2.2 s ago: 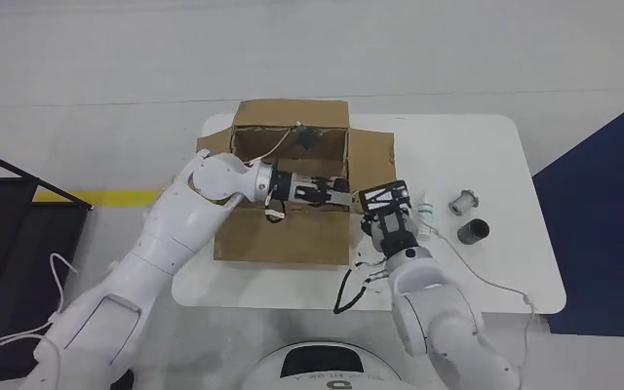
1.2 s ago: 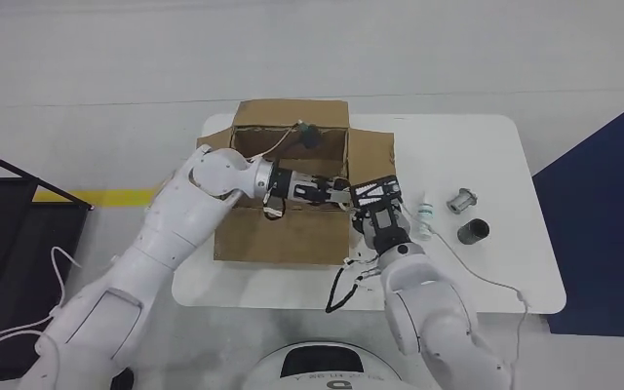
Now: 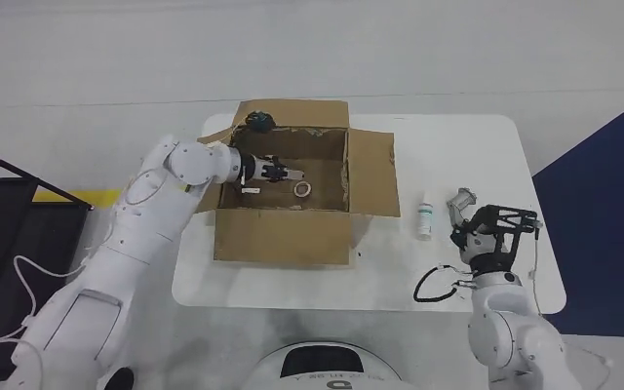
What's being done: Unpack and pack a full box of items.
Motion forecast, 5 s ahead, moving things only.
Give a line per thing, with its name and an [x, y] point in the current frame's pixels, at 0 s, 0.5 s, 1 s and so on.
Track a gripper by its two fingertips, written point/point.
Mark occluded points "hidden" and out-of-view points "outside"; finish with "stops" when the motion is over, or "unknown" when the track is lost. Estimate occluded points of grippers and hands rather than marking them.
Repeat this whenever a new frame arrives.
white spray bottle: [425, 217] [425, 217] [426, 217] [427, 216] [428, 215] [431, 209] [395, 208] [333, 211] [319, 204] [303, 191] [288, 174]
robot's left gripper: [276, 166]/[304, 175] [277, 153]/[307, 168] [277, 153]/[307, 168] [277, 153]/[307, 168] [277, 153]/[307, 168] [277, 153]/[307, 168] [288, 159]/[298, 167] [317, 172]/[320, 193] [333, 183]/[333, 204] [329, 190]/[329, 198] [282, 149]/[285, 156]
robot's right gripper: [450, 206]/[479, 209] [438, 211]/[504, 219] [399, 214]/[456, 212] [414, 217]/[442, 219] [421, 220]/[432, 221] [423, 211]/[433, 212] [386, 212]/[394, 209] [321, 218]/[328, 211] [316, 222]/[322, 215] [315, 222]/[321, 215] [331, 230]/[352, 203]

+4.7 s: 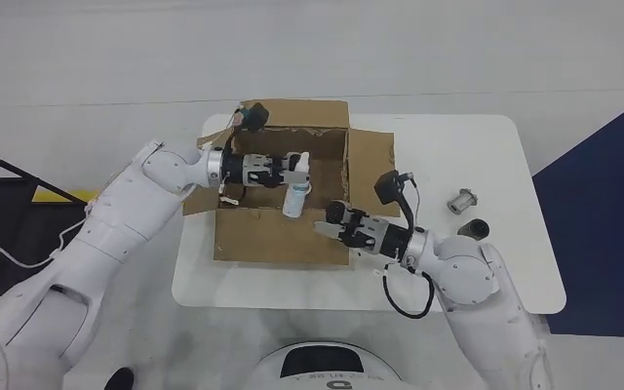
white spray bottle: [297, 186] [282, 166] [280, 172] [285, 177] [290, 180] stops
silver flanged cylinder: [462, 201] [462, 201] hidden hidden [462, 201] [462, 201] [457, 199] [455, 188] [454, 175] [453, 162] [399, 167]
robot's left gripper: [308, 168]/[309, 176] [286, 147]/[292, 153] [276, 158]/[289, 163] [275, 142]/[310, 152] [267, 134]/[286, 144] stops
robot's right gripper: [313, 225]/[327, 209] [341, 229]/[363, 202] [363, 228]/[387, 202] [365, 230]/[390, 205] [429, 170]/[469, 186] [431, 173]/[479, 191] [428, 181]/[475, 200] [427, 184]/[470, 199] [437, 184]/[456, 192] [445, 153]/[458, 160] [425, 161]/[436, 163]

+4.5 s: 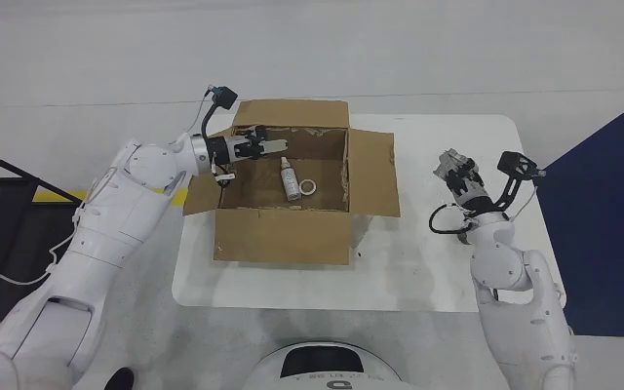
silver flanged cylinder: [453, 162] [399, 167] [345, 173] [292, 178] [316, 172] [331, 170] stops
robot's left gripper: [267, 134]/[286, 144] [266, 134]/[286, 144] [241, 132]/[267, 134] stops
robot's right gripper: [445, 153]/[458, 160] [425, 161]/[436, 163] [310, 157]/[325, 152] [291, 173]/[307, 168] [288, 171]/[326, 161] [302, 148]/[350, 136] [341, 149]/[387, 141] [475, 176]/[529, 203] [463, 205]/[513, 231] [456, 209]/[506, 234] [458, 216]/[490, 230]

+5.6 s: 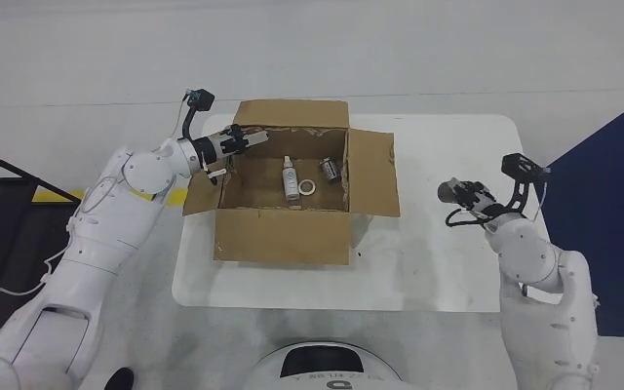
dark metal tube: [454, 192] [408, 166] [357, 167] [297, 183] [301, 203] [301, 211] stops
robot's left gripper: [241, 132]/[267, 134] [241, 132]/[267, 134] [200, 125]/[222, 118] [191, 127]/[211, 121] [191, 127]/[211, 121] [191, 127]/[211, 121] [175, 143]/[200, 135] [167, 165]/[188, 147] [180, 190]/[202, 171] [188, 166]/[199, 150] [223, 144]/[243, 145]
robot's right gripper: [450, 178]/[469, 187] [400, 148]/[404, 151] [349, 151]/[361, 152] [280, 179]/[300, 171] [282, 192]/[306, 181] [266, 158]/[316, 144] [373, 137]/[402, 150] [391, 142]/[399, 167] [397, 142]/[389, 168] [431, 137]/[390, 159] [378, 131]/[352, 150]

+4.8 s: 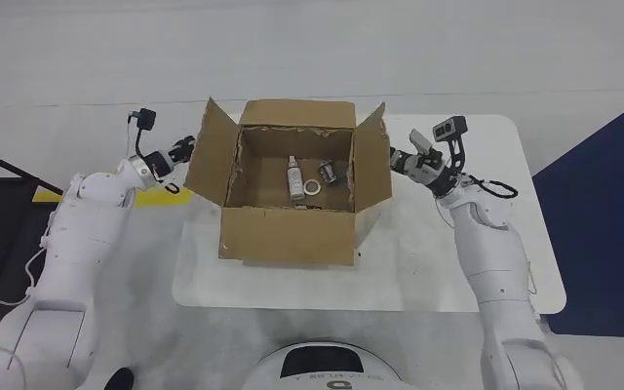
robot's left gripper: [198, 143]/[212, 136] [238, 150]/[261, 154] [236, 155]/[262, 157] [232, 149]/[259, 151] [232, 149]/[259, 151] [232, 149]/[259, 151] [232, 149]/[259, 151] [233, 150]/[260, 152] [217, 157]/[232, 175] [208, 199]/[224, 241] [200, 200]/[224, 239]
robot's right gripper: [411, 131]/[375, 151] [312, 146]/[322, 160] [297, 157]/[323, 167] [298, 156]/[323, 167] [298, 151]/[323, 163] [391, 94]/[384, 126] [365, 77]/[360, 107] [367, 84]/[350, 108] [358, 91]/[344, 115] [349, 91]/[339, 119] [344, 92]/[336, 120]

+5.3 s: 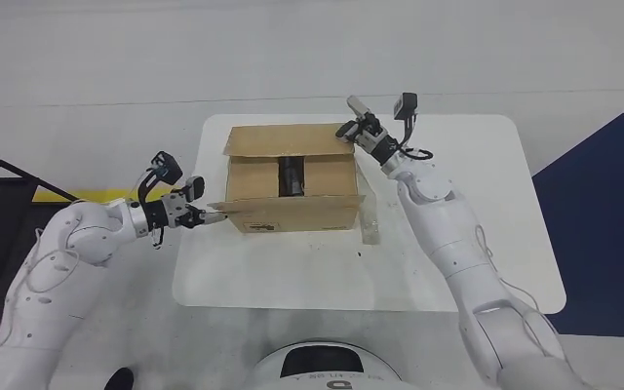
robot's left gripper: [202, 181]/[226, 217] [212, 163]/[241, 188] [221, 146]/[251, 166] [210, 134]/[238, 151] [214, 149]/[245, 168] [217, 148]/[247, 162] stops
robot's right gripper: [349, 95]/[340, 123] [359, 91]/[345, 116] [349, 108]/[331, 133] [317, 121]/[318, 154] [324, 120]/[323, 152] [325, 119]/[325, 150] [338, 112]/[336, 139] [355, 137]/[379, 152] [364, 143]/[391, 156] [355, 190]/[403, 184] [340, 174]/[377, 172]

